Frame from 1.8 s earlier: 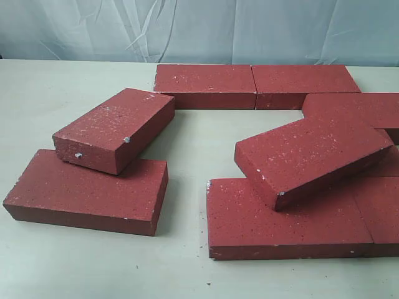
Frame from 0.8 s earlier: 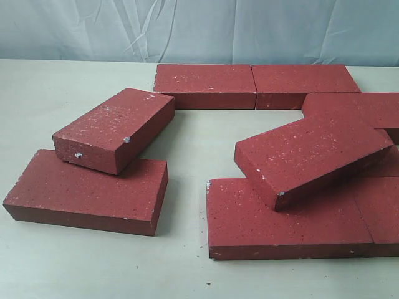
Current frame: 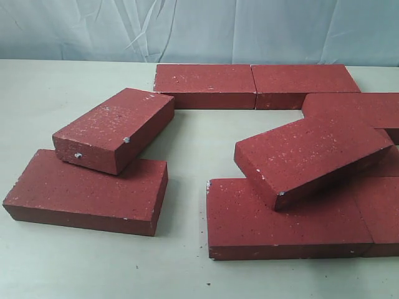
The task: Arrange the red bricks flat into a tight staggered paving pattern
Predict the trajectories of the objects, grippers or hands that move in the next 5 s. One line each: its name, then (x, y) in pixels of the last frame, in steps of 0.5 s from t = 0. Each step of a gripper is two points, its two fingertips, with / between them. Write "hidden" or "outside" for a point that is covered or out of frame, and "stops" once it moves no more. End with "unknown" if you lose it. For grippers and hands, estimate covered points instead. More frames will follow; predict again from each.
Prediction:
red brick: (312, 156) (312, 156) (312, 156) (312, 156) (311, 156) (308, 154) (305, 152) (276, 136) (241, 118) (221, 114) (204, 113)
red brick with white chips: (115, 130) (115, 130) (115, 130) (115, 130) (115, 130) (115, 130) (115, 130) (115, 130) (115, 130) (114, 129) (105, 126)
red brick: (90, 191) (90, 191) (90, 191) (90, 191) (90, 191) (90, 191) (90, 191) (90, 191) (90, 191) (88, 191) (79, 186)
robot's left gripper: outside (44, 41)/(44, 42) (132, 117)/(132, 118) (184, 158)/(185, 159) (219, 168)/(219, 168) (239, 177)/(239, 177) (244, 180)/(244, 181) (216, 143)/(216, 143) (163, 121)/(163, 121) (155, 121)/(155, 122) (138, 118)/(138, 118)
robot's right gripper: outside outside outside (392, 114)/(392, 114) (386, 127)/(386, 127) (382, 126)/(382, 126) (363, 139)/(363, 139) (349, 119)/(349, 119) (305, 120)/(305, 120) (292, 111)/(292, 111) (265, 120)/(265, 120)

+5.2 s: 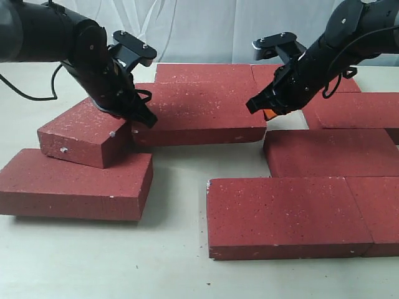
red brick: (199, 113) (190, 121) (190, 135) (190, 135) (190, 134) (189, 133) (189, 131) (190, 128) stops
red brick with white chips: (100, 125) (91, 121) (87, 124) (87, 124) (87, 124) (86, 124) (85, 123) (84, 123) (80, 121) (66, 118) (63, 118)
red brick: (74, 184) (66, 181) (66, 186) (66, 186) (66, 186) (65, 186) (65, 186) (65, 186) (63, 185) (56, 183) (54, 183)
robot's left gripper: (134, 117)/(134, 117) (123, 110)/(123, 111) (129, 107)/(129, 107) (121, 133)/(121, 133) (130, 126)/(131, 127) (132, 128)/(132, 128) (128, 122)/(128, 122) (131, 132)/(132, 132) (110, 122)/(110, 122) (108, 109)/(108, 109) (126, 119)/(127, 119)
robot's right gripper: (259, 117)/(259, 117) (255, 121)/(255, 121) (267, 106)/(267, 106) (209, 148)/(209, 148) (212, 155)/(212, 155) (209, 158)/(209, 158) (211, 142)/(211, 142) (204, 140)/(204, 140) stops

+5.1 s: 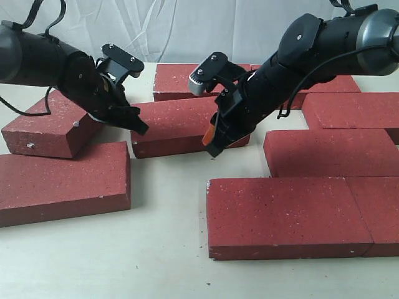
red brick: (190, 126) (192, 125) (196, 125) (203, 126) (208, 126) (208, 125) (208, 121) (208, 121) (214, 121) (220, 120) (224, 120)
robot's left gripper: (127, 120)/(127, 120) (133, 117)/(134, 118) (141, 114)/(141, 114) (148, 118)/(149, 119) (131, 120)/(132, 120) (136, 124)/(137, 124) (137, 124)/(137, 124) (142, 125)/(142, 126) (155, 122)/(156, 122) (159, 124)/(159, 124) (169, 118)/(169, 118)
robot's right gripper: (205, 143)/(205, 143) (210, 156)/(210, 156) (210, 161)/(210, 161) (216, 149)/(216, 149) (214, 146)/(214, 146) (229, 156)/(229, 156) (230, 139)/(230, 139) (231, 139)/(231, 139) (231, 147)/(231, 147) (230, 142)/(230, 142) (230, 139)/(230, 139)

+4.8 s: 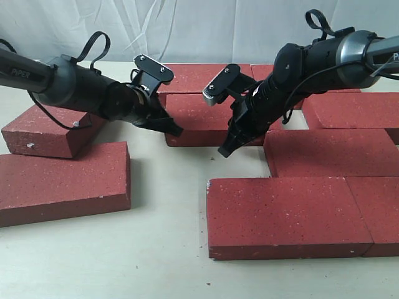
red brick: (224, 120) (225, 120) (227, 120) (233, 120) (245, 120) (254, 120) (258, 120) stops
robot's left gripper: (165, 119)/(165, 119) (166, 120)/(166, 120) (159, 123)/(159, 124) (174, 124)/(174, 124) (186, 126)/(186, 127) (197, 125)/(197, 126) (205, 132)/(205, 132) (201, 130)/(201, 131) (137, 90)/(138, 90) (1, 100)/(1, 100) outside
robot's right gripper: (230, 140)/(230, 140) (232, 137)/(232, 137) (235, 129)/(235, 129) (242, 128)/(242, 128) (270, 118)/(270, 118) (269, 118)/(269, 118) (267, 117)/(267, 117) (267, 116)/(267, 116) (248, 113)/(248, 113) (189, 137)/(189, 137) (183, 137)/(183, 137)

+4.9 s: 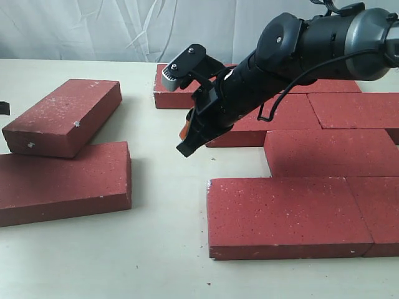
red brick with white chips: (64, 118) (71, 116) (79, 114) (79, 114) (85, 111) (90, 108) stops
red brick: (54, 183) (57, 181) (59, 179) (59, 179) (59, 179) (59, 179) (59, 179) (65, 178) (88, 174) stops
robot's left gripper: outside (29, 113)/(30, 113) (56, 104)/(56, 104) (35, 108)/(35, 108) (69, 132)/(69, 132) (69, 125)/(69, 125) outside outside (25, 168)/(25, 168) (29, 165)/(29, 165) (30, 163)/(30, 163)
robot's right gripper: (183, 137)/(183, 137) (183, 137)/(183, 137) (183, 134)/(183, 134) (184, 135)/(184, 135) (184, 135)/(184, 135) (184, 135)/(184, 135) (184, 140)/(184, 140) (185, 142)/(185, 142) (185, 150)/(185, 150) (147, 216)/(147, 216) (143, 208)/(143, 208)

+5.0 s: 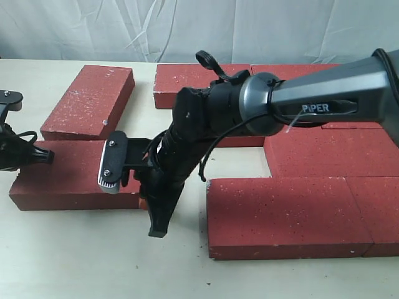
red brick: (90, 174) (100, 172) (107, 171) (108, 171) (112, 169) (121, 167) (128, 164) stops
robot's left gripper: (30, 163)/(30, 163) (37, 159)/(37, 159) (49, 155)/(49, 155) (49, 155)/(49, 155) (57, 153)/(57, 153) (65, 147)/(65, 147) (61, 148)/(61, 148) (62, 152)/(62, 152) (62, 157)/(62, 157) (62, 157)/(62, 157) (76, 160)/(76, 161)
robot's right gripper: (143, 208)/(143, 208) (153, 203)/(153, 203) (202, 173)/(202, 173) (155, 212)/(155, 212) (168, 198)/(168, 198) (189, 183)/(189, 183) (218, 128)/(218, 128) (209, 144)/(209, 144) (206, 148)/(206, 148) (198, 155)/(198, 155) (200, 161)/(200, 161)

